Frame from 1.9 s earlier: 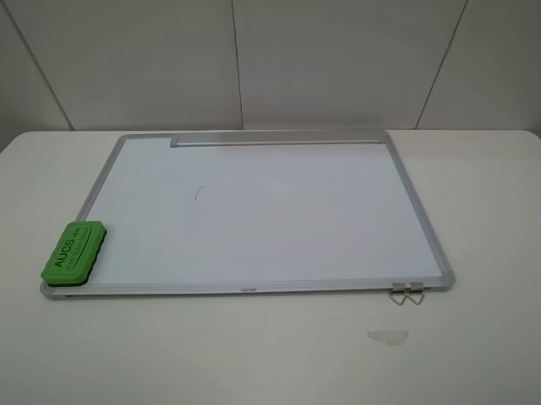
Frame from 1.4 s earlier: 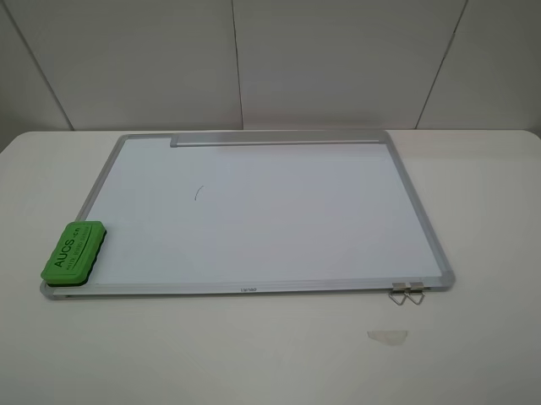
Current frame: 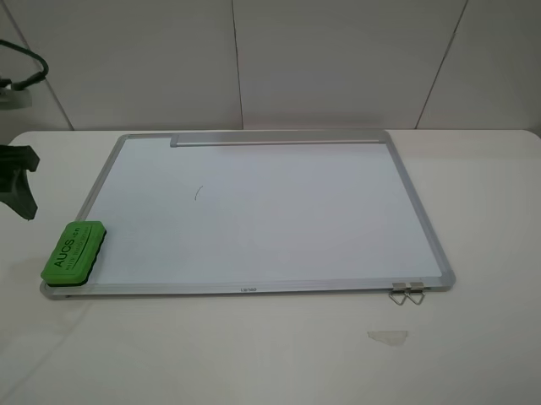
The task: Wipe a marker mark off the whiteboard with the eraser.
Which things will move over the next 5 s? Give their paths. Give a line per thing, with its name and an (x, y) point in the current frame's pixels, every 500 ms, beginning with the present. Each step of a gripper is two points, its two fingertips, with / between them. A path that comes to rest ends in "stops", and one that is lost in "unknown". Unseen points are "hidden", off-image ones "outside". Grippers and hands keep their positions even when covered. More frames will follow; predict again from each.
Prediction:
green whiteboard eraser: (74, 254) (74, 254) (74, 254) (73, 250) (66, 230) (58, 210) (62, 188) (122, 153) (176, 159) (218, 192) (209, 195)
black robot gripper: (0, 230)/(30, 219) (17, 249)/(73, 238) (45, 255)/(96, 245) (49, 257)/(99, 247) (43, 236)/(92, 227) (37, 216)/(85, 208) (42, 192)/(88, 186) (102, 154)/(144, 155) (158, 156)/(194, 163) (204, 187)/(235, 198) (195, 190)/(225, 203)

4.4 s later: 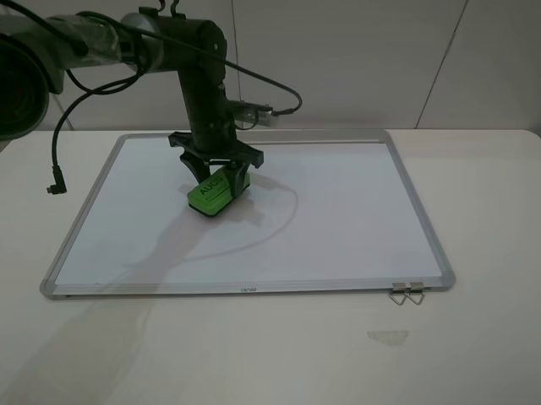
green whiteboard eraser: (219, 192) (210, 195) (201, 198) (205, 200) (208, 201) (210, 202) (157, 179) (102, 155) (87, 198) (73, 238) (59, 236)
black robot gripper: (205, 186)/(236, 197) (196, 189)/(227, 202) (186, 192)/(217, 207) (189, 195)/(221, 208) (193, 198)/(225, 209) (194, 200)/(227, 210) (139, 180)/(179, 185) (82, 159)/(130, 158) (67, 202)/(115, 200) (54, 243)/(100, 238) (39, 241)/(86, 234)

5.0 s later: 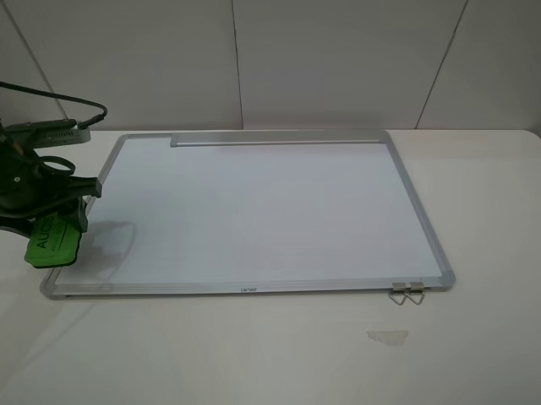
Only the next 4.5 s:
green whiteboard eraser: (57, 234) (82, 257) stops
black robot gripper: (37, 240)/(84, 232) (60, 262)/(107, 257) (58, 263)/(108, 257) (34, 250)/(79, 243) (0, 235)/(44, 230) outside outside outside outside outside

